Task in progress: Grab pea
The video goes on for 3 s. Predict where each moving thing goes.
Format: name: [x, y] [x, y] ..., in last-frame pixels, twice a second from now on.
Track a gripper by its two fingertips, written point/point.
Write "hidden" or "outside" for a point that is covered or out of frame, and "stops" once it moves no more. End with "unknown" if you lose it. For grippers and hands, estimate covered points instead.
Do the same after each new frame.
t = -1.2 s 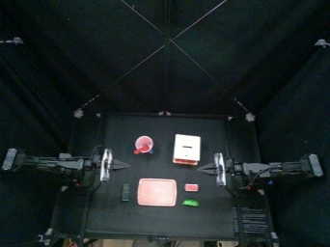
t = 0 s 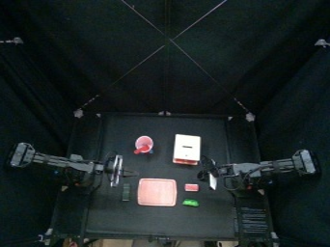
robot's right gripper: [196, 181]/[196, 181] [197, 192]/[197, 192] [195, 194]/[195, 194] [195, 199]/[195, 199] [192, 207]/[192, 198] [191, 208]/[191, 197] [189, 209]/[190, 197]

